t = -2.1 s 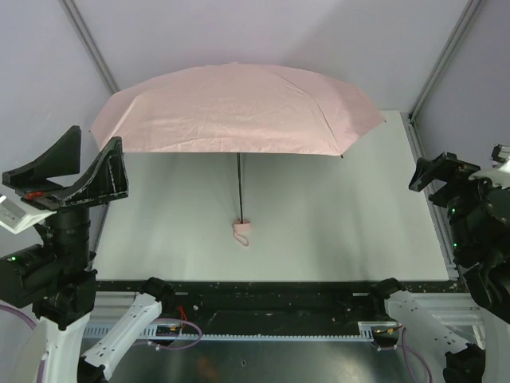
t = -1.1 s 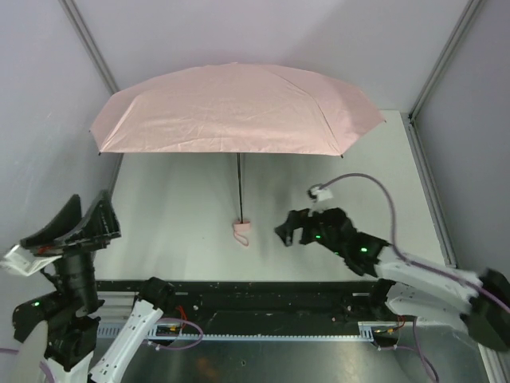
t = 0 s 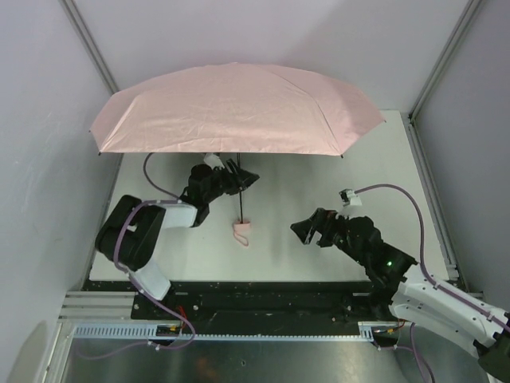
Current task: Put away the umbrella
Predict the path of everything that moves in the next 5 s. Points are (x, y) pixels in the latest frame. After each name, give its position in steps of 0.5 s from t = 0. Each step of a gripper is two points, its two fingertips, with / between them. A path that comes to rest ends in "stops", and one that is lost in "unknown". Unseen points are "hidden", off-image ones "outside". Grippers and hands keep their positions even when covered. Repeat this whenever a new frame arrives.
pink folding umbrella: (238, 116) (236, 93) (248, 90) (246, 92) (249, 89) (271, 87) (275, 89) (268, 87) (268, 85) (276, 84) (278, 84)
robot's left gripper: (250, 178)/(258, 175) (260, 171)/(261, 171) (257, 180)/(258, 180) (250, 185)/(251, 185) (243, 179)/(260, 185) (274, 195)/(278, 199) (272, 198)/(272, 198) (267, 198)/(267, 198) (266, 195)/(267, 195) (267, 191)/(267, 191) (267, 190)/(268, 190)
robot's right gripper: (292, 225)/(312, 225) (290, 219)/(310, 222) (264, 150)/(280, 157) (240, 133)/(257, 140) (241, 136)/(242, 136) (264, 131)/(265, 131) (266, 126)/(270, 127) (260, 86)/(271, 95) (265, 76)/(270, 81) (273, 75)/(276, 78) (276, 68)/(281, 76)

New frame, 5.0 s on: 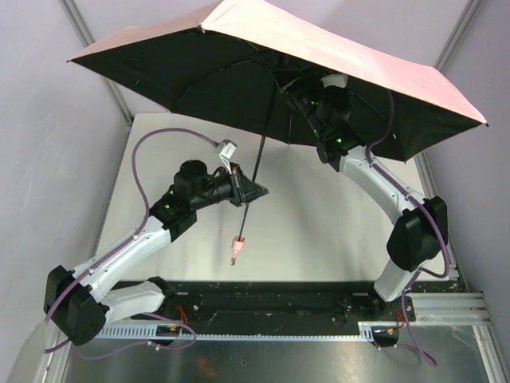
pink folding umbrella: (278, 84) (277, 91) (290, 109) (292, 115) (290, 124) (288, 134) (286, 135) (286, 130) (293, 127) (307, 133) (334, 151)
robot's left gripper: (267, 190)/(268, 190) (264, 191)/(265, 191) (260, 206)/(261, 207) (263, 209)/(269, 213) (262, 220)/(262, 220) (268, 193)/(269, 193) (267, 190)/(267, 190) (265, 188)/(266, 188) (264, 188)/(265, 188) (268, 189)/(272, 192) (259, 183)/(260, 210)
robot's right gripper: (276, 68)/(281, 76) (272, 80)/(274, 82) (275, 116)/(277, 118) (278, 109)/(279, 111) (296, 99)/(297, 101) (258, 151)/(260, 153) (264, 139)/(270, 147) (258, 124)/(270, 134) (257, 120)/(259, 122) (267, 123)/(268, 125) (294, 149)/(297, 146)

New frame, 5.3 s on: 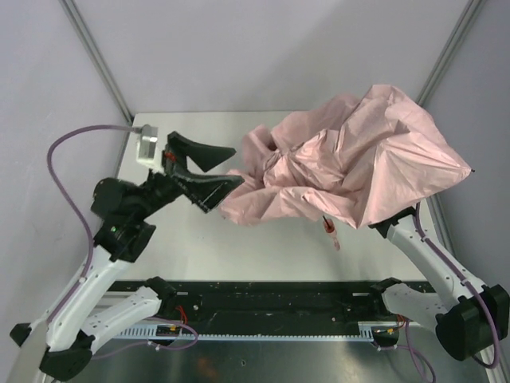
pink folding umbrella: (349, 162) (336, 169) (323, 176) (303, 176) (280, 184) (252, 182) (245, 183) (253, 183) (261, 186) (268, 192) (271, 197)
robot's left gripper: (237, 149)/(245, 173) (256, 165)/(269, 175) (267, 166)/(276, 175) (263, 162)/(265, 165) (253, 162)/(255, 163) (233, 157)/(235, 156) (233, 160)/(235, 158) (238, 160)/(241, 161) (245, 162)/(247, 165) (251, 170)/(252, 175) (259, 182)/(260, 188)
robot's right gripper: (289, 179)/(290, 174) (276, 187)/(277, 181) (264, 196)/(264, 190) (264, 206)/(273, 189) (291, 218)/(306, 209) (260, 244)/(272, 229) (234, 215)/(244, 207) (217, 241)/(217, 241) (243, 276)/(248, 253) (285, 221)/(287, 219) (244, 212)/(249, 207)

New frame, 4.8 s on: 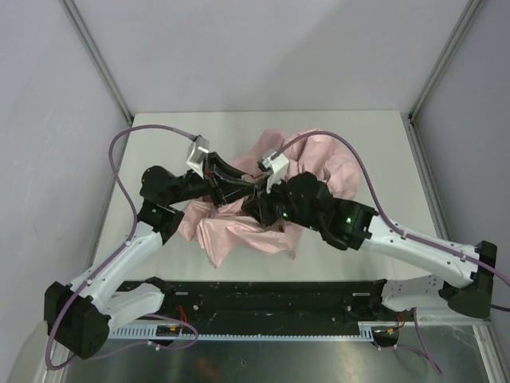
pink folding umbrella: (273, 197) (274, 199) (267, 203) (258, 206) (256, 209) (253, 216) (244, 229) (242, 243) (246, 256) (262, 243) (282, 224)
robot's left gripper: (259, 181)/(259, 186) (260, 183)/(261, 188) (262, 188)/(262, 194) (264, 193)/(264, 200) (265, 194)/(265, 200) (268, 204)/(267, 211) (272, 215)/(270, 222) (277, 231)/(273, 238) (285, 237)/(280, 245) (261, 166)/(259, 187) (239, 177)/(240, 178)
robot's right gripper: (242, 205)/(244, 204) (308, 215)/(320, 202) (318, 215)/(327, 208) (259, 219)/(261, 214) (300, 228)/(315, 211) (281, 227)/(297, 206) (258, 237)/(262, 210) (253, 255)/(247, 229) (259, 254)/(257, 247) (274, 248)/(274, 241) (292, 219)/(295, 214)

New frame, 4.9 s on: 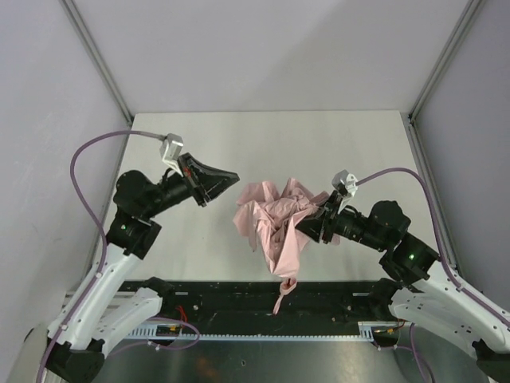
pink folding umbrella: (282, 225) (282, 214) (289, 186) (305, 173) (309, 179) (305, 196) (292, 208) (298, 190) (341, 137) (354, 127) (293, 176)
robot's left gripper: (237, 174)/(238, 175) (281, 188)/(281, 188) (258, 147)/(278, 157) (262, 165)/(283, 180) (279, 185)/(282, 188) (267, 189)/(267, 189) (274, 197)/(274, 197) (229, 174)/(252, 187) (178, 170)/(209, 172) (168, 172)/(199, 171) (154, 184)/(183, 178)
robot's right gripper: (291, 221)/(294, 216) (286, 209)/(290, 204) (286, 172)/(291, 169) (309, 159)/(316, 159) (311, 171)/(317, 170) (310, 193)/(312, 188) (291, 222)/(290, 215) (293, 198)/(292, 192) (361, 122)/(369, 122) (308, 144)/(311, 140) (277, 203)/(279, 198)

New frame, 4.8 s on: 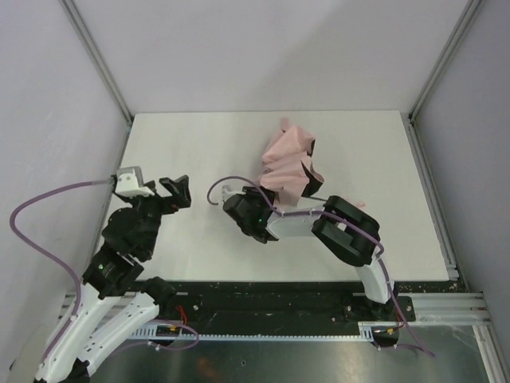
pink folding umbrella: (292, 171) (296, 187) (293, 203) (286, 211) (284, 214) (284, 215) (284, 217) (287, 213) (288, 212) (287, 208) (279, 209)
robot's left gripper: (155, 180)/(186, 175) (167, 194)/(192, 188) (196, 230)/(215, 216) (232, 244)/(242, 223) (248, 241)/(255, 217) (256, 231)/(259, 218) (255, 228)/(258, 220) (256, 230)/(258, 223) (255, 232)/(258, 226) (252, 226)/(255, 220) (230, 232)/(241, 210)
robot's right gripper: (274, 188)/(275, 183) (280, 226)/(281, 219) (275, 232)/(277, 226) (262, 238)/(264, 234) (259, 239)/(261, 235) (261, 235)/(263, 231) (256, 242)/(264, 227) (261, 246)/(276, 222) (260, 243)/(270, 223) (262, 227)/(263, 226) (250, 227)/(252, 224)

